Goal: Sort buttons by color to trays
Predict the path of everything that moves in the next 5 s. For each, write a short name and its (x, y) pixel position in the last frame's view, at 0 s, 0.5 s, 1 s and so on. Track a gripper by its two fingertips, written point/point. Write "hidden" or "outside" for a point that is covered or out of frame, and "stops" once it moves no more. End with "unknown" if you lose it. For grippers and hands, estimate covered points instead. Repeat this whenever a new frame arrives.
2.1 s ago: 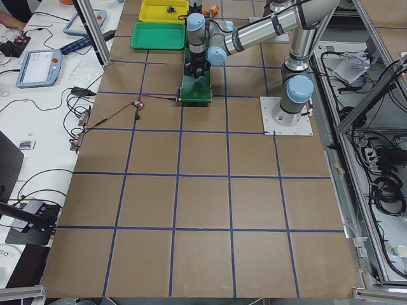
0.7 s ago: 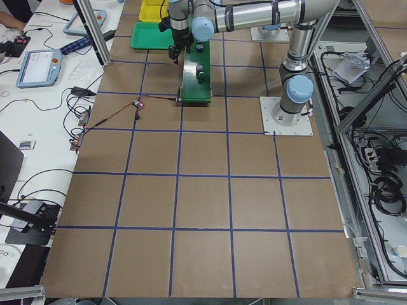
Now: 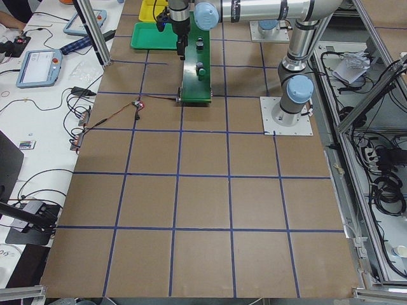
green push button: (200, 43) (200, 41) (200, 39) (200, 37) (200, 35) (199, 34) (198, 32) (193, 31) (183, 32) (173, 32) (173, 32)
green push button: (200, 69) (200, 67) (200, 65) (200, 62) (200, 60) (200, 58) (200, 55) (200, 53) (201, 51) (201, 49) (201, 47)
robot's left gripper: (183, 60)/(186, 47) (186, 55)/(188, 43) (187, 55)/(188, 42) (188, 54)/(188, 42) (187, 50)/(187, 37) (186, 47)/(187, 34) (187, 46)/(187, 34) (187, 46)/(187, 33) stops
robot's right gripper: (180, 11)/(171, 9) (192, 7)/(180, 6) (200, 13)/(187, 14) (203, 21)/(190, 22) (206, 28)/(193, 29) (206, 32)/(193, 32) (203, 33)/(197, 33) (192, 26)/(187, 26) (177, 20)/(173, 19) (176, 20)/(169, 19) (191, 17)/(178, 16)

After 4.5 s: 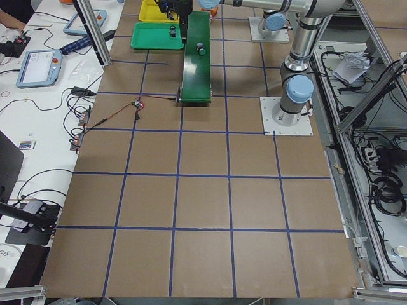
green push button: (201, 49) (201, 47) (201, 45) (201, 43) (201, 42) (201, 40) (199, 36) (196, 31) (194, 25) (186, 25) (175, 29)
robot's right gripper: (177, 20)/(169, 19) (192, 17)/(178, 16) (204, 24)/(191, 24) (207, 31)/(194, 30) (208, 32)/(194, 31) (208, 33)/(195, 33) (208, 34)/(195, 34) (207, 35)/(196, 34) (202, 33)/(196, 33) (183, 26)/(177, 25) (177, 27)/(168, 25)

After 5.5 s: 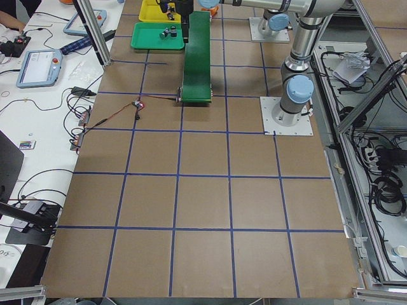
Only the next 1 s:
robot's right gripper: (181, 14)/(167, 10) outside outside

